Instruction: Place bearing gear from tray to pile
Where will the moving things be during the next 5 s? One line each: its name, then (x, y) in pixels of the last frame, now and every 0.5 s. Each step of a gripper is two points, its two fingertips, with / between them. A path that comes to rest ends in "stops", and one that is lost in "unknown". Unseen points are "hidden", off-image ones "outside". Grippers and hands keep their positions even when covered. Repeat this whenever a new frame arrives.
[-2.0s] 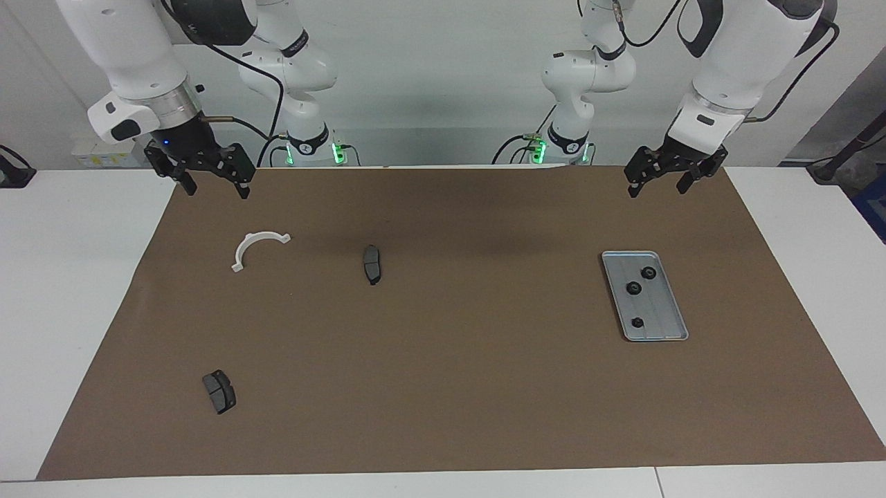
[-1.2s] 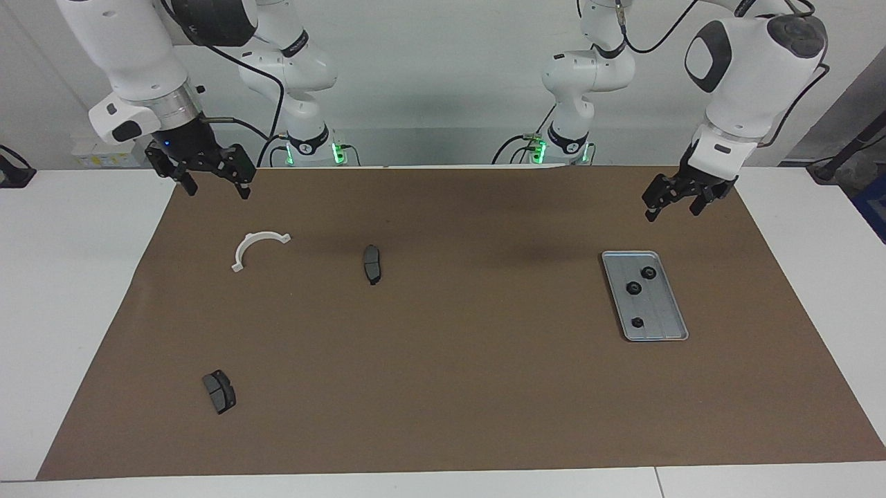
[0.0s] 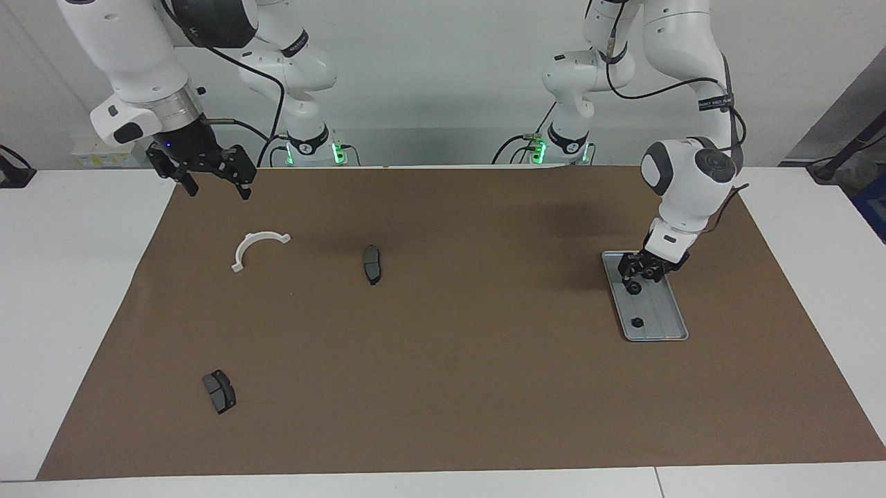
black bearing gear: (634, 288) (634, 288) (634, 288) (634, 289) (622, 291) (527, 287) (476, 279) stops
robot's left gripper: (628, 284)/(655, 280) (627, 293)/(650, 290) (626, 295)/(646, 292) (629, 295)/(642, 293) (624, 299)/(636, 296) (523, 291)/(535, 288) (469, 286)/(483, 284) (491, 300)/(520, 292) (585, 319)/(609, 310) (625, 317)/(640, 311) (636, 325)/(650, 320)
robot's right gripper: (195, 192)/(244, 196) (196, 193)/(245, 196) (196, 193)/(245, 196) (196, 193)/(245, 196) (197, 193)/(245, 196) (200, 197)/(249, 200) (267, 210)/(315, 211) (342, 231)/(387, 232) (397, 247)/(439, 249) (431, 258)/(470, 257) (450, 275)/(486, 274)

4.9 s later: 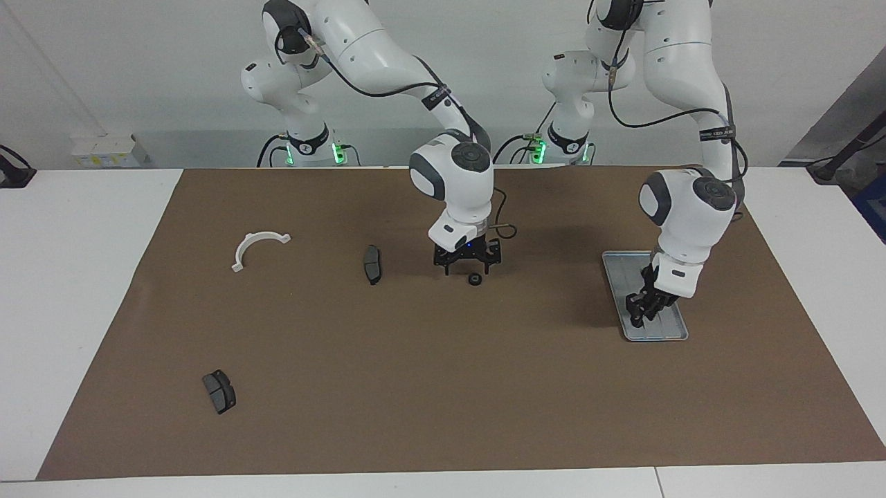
black bearing gear: (475, 279) (475, 279) (475, 279) (465, 283) (414, 291) (331, 293) (261, 300) (237, 309) stops
small black bearing gear: (637, 322) (637, 322) (637, 322) (631, 323) (588, 316) (496, 291) (480, 277) stops
robot's left gripper: (637, 324)/(650, 319) (635, 329)/(648, 324) (637, 329)/(647, 325) (636, 327)/(643, 325) (583, 325)/(590, 321) (492, 295)/(500, 293) (470, 284)/(492, 279) (553, 297)/(580, 285) (626, 290)/(654, 284) (646, 280)/(673, 277) (641, 277)/(664, 275)
robot's right gripper: (448, 274)/(485, 273) (460, 278)/(490, 276) (467, 283)/(485, 282) (463, 289)/(477, 289) (404, 293)/(419, 295) (324, 295)/(339, 297) (252, 302)/(268, 303) (227, 312)/(243, 312) (218, 308)/(259, 308) (302, 294)/(343, 295) (386, 270)/(425, 270)

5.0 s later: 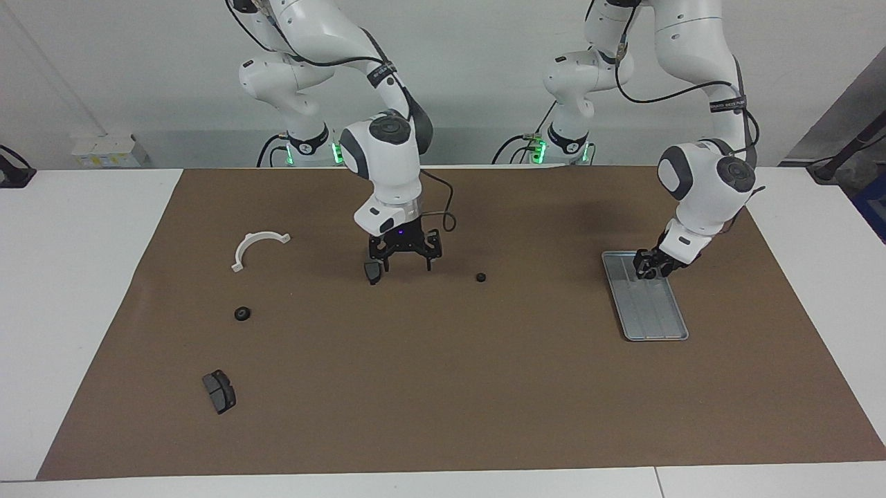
small black bearing gear: (480, 277) (480, 277) (480, 277) (480, 277) (480, 277) (467, 287) (400, 296) (330, 288) (297, 278) stops
black bearing gear: (648, 273) (648, 273) (648, 273) (644, 277) (605, 280) (546, 280) (490, 275) (467, 277) stops
robot's left gripper: (641, 277)/(664, 275) (640, 277)/(659, 275) (643, 278)/(656, 276) (652, 281)/(665, 280) (603, 286)/(615, 282) (545, 286)/(556, 281) (487, 279)/(498, 275) (456, 284)/(476, 279) (501, 294)/(532, 279) (591, 270)/(627, 258) (650, 228)/(690, 221)
robot's right gripper: (387, 270)/(426, 270) (436, 269)/(474, 267) (465, 273)/(498, 270) (471, 277)/(495, 275) (474, 279)/(488, 278) (472, 289)/(481, 288) (394, 302)/(404, 303) (319, 289)/(329, 290) (287, 279)/(297, 279) (285, 277)/(306, 277) (314, 271)/(353, 270)

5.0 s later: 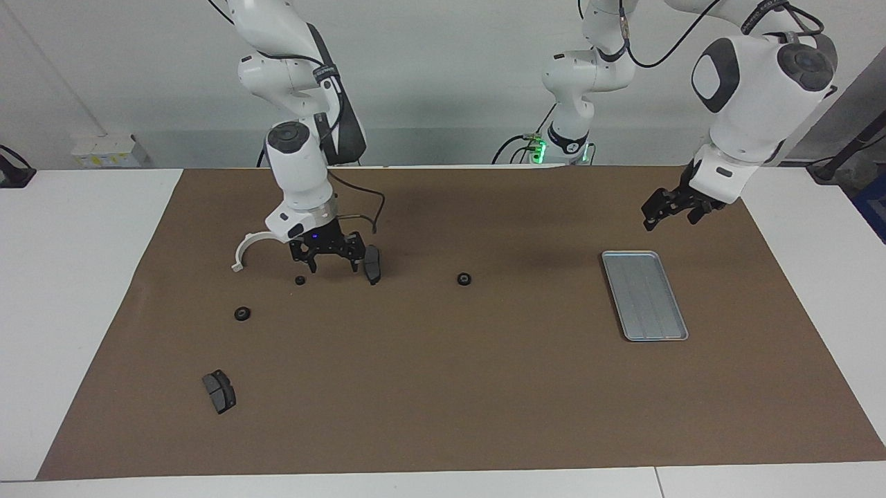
black bearing gear: (464, 279) (464, 279) (464, 279) (464, 279) (464, 279) (459, 283) (403, 293) (319, 310) (284, 331) stops
robot's left gripper: (651, 227)/(691, 220) (654, 205)/(696, 200) (651, 207)/(692, 202) (652, 207)/(693, 202) (662, 202)/(705, 197) (668, 191)/(712, 186) stops
robot's right gripper: (316, 271)/(354, 270) (379, 263)/(416, 262) (420, 264)/(458, 262) (448, 276)/(484, 274) (451, 284)/(482, 282) (455, 290)/(469, 289) (399, 302)/(413, 302) (309, 317)/(324, 318) (268, 338)/(283, 339) (253, 331)/(290, 333) (229, 258)/(275, 262)

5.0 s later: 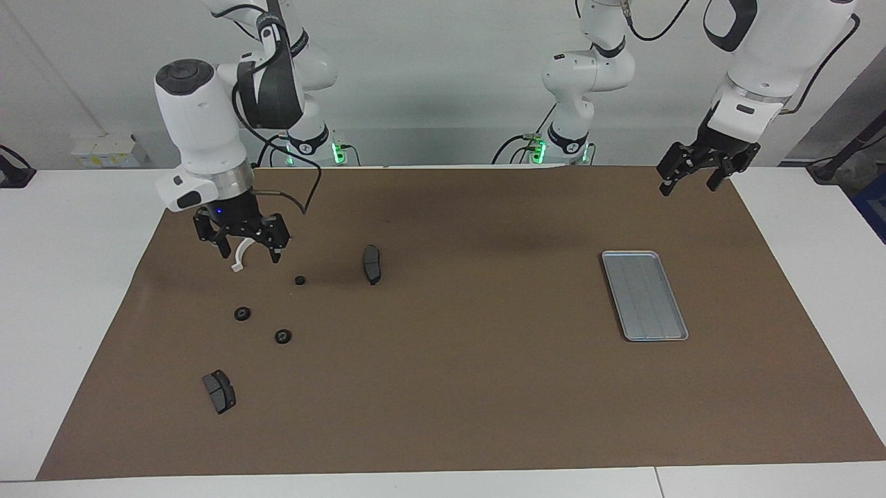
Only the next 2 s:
robot's right gripper: (229, 256)/(274, 261) (210, 207)/(260, 210) (197, 206)/(247, 210) stops

